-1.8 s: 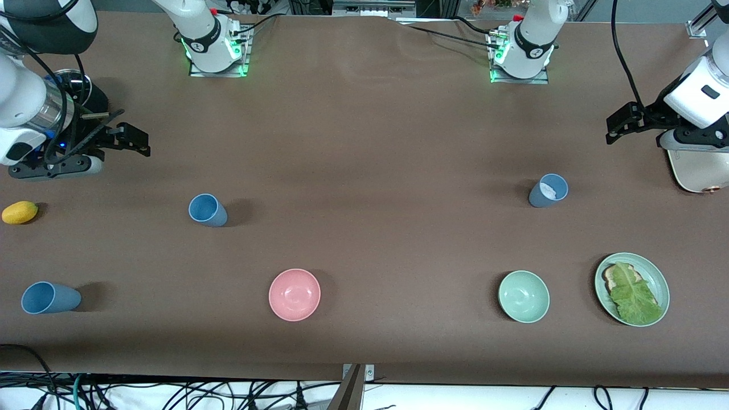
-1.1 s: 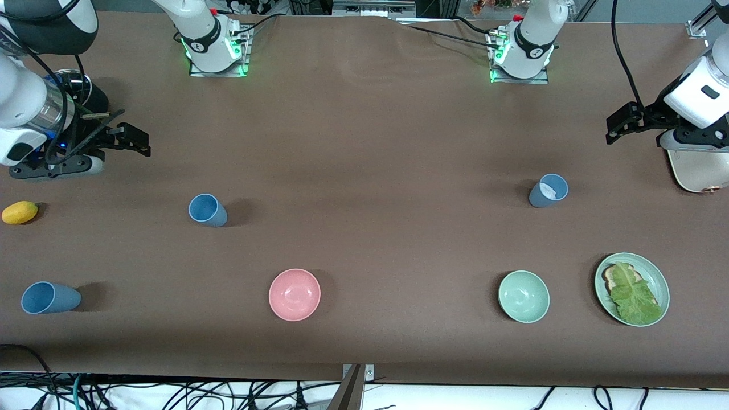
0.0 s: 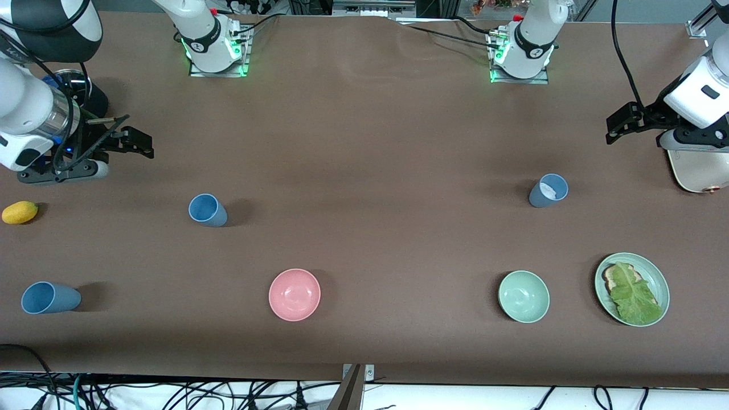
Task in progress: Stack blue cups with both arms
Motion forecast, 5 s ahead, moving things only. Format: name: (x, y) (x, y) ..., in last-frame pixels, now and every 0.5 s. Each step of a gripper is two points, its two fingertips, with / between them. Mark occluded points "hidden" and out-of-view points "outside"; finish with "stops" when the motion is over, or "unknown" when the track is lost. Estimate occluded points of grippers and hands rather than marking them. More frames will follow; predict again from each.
blue cup: (207, 211) (207, 211) (207, 211) (207, 211) (207, 211) (207, 211) (207, 211) (207, 211) (207, 210) (199, 208) (180, 199)
pale blue cup: (548, 190) (548, 190) (548, 190) (548, 190) (548, 190) (548, 190) (548, 190) (548, 190) (548, 190) (547, 190) (526, 187)
robot's left gripper: (609, 140)/(655, 142) (609, 140)/(655, 142) (609, 140)/(655, 142) (610, 140)/(657, 142) (611, 140)/(657, 142) (612, 140)/(658, 142) (614, 146)/(659, 147) (583, 166)/(620, 170) (558, 185)/(588, 191) (554, 188)/(566, 190) (556, 189)/(556, 189)
robot's right gripper: (109, 159)/(150, 155) (109, 159)/(150, 155) (109, 159)/(150, 155) (117, 162)/(157, 158) (152, 189)/(186, 186) (171, 209)/(202, 206) (174, 211)/(204, 208) (182, 211)/(207, 208) (195, 210)/(197, 210) (185, 213)/(187, 213) (163, 204)/(165, 204)

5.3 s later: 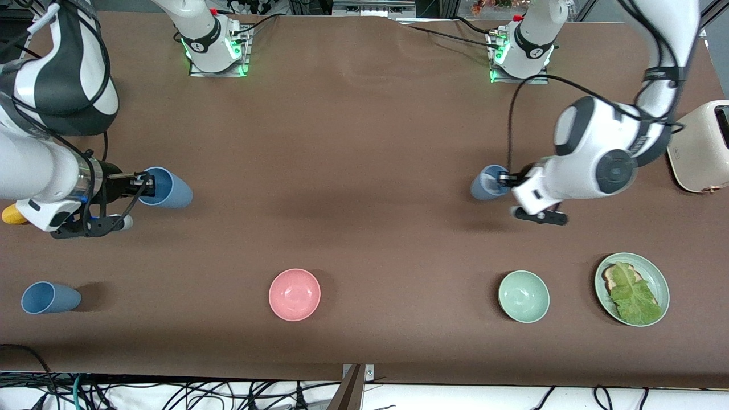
blue cup: (166, 188) (195, 183) (269, 172) (301, 173) (363, 168) (398, 169) (396, 170) (396, 169) (396, 169) (396, 167) (397, 162)
pale blue cup: (491, 183) (421, 181) (393, 174) stops
robot's left gripper: (507, 183)/(507, 183) (432, 180)/(433, 180) (406, 173)/(409, 173) (427, 183)/(454, 185) (486, 184)/(523, 189) (536, 159)/(579, 165) (581, 143)/(627, 144) stops
robot's right gripper: (149, 193)/(151, 193) (178, 188)/(181, 187) (250, 175)/(252, 175) (279, 176)/(281, 176) (352, 165)/(354, 166) (383, 165)/(385, 165) (381, 166)/(382, 167) (379, 166)/(381, 167) (381, 164)/(383, 164) (381, 164)/(383, 165) (382, 158)/(383, 158)

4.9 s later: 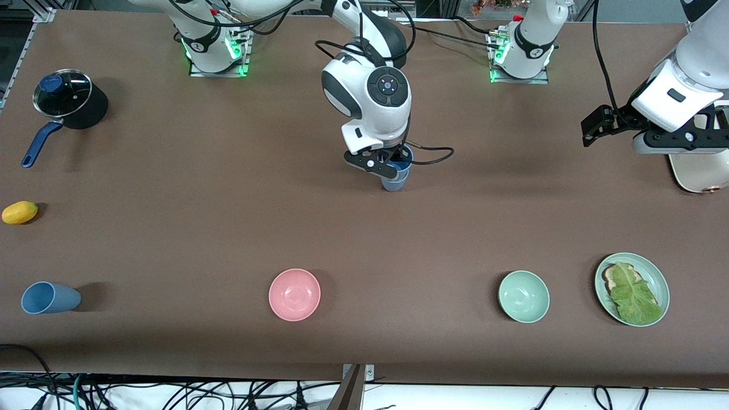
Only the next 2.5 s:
robot's right gripper: (381, 159)/(383, 160) (385, 154)/(386, 155) (383, 156)/(384, 156) (372, 158)/(386, 164) (329, 176)/(363, 188) (218, 181)/(259, 185)

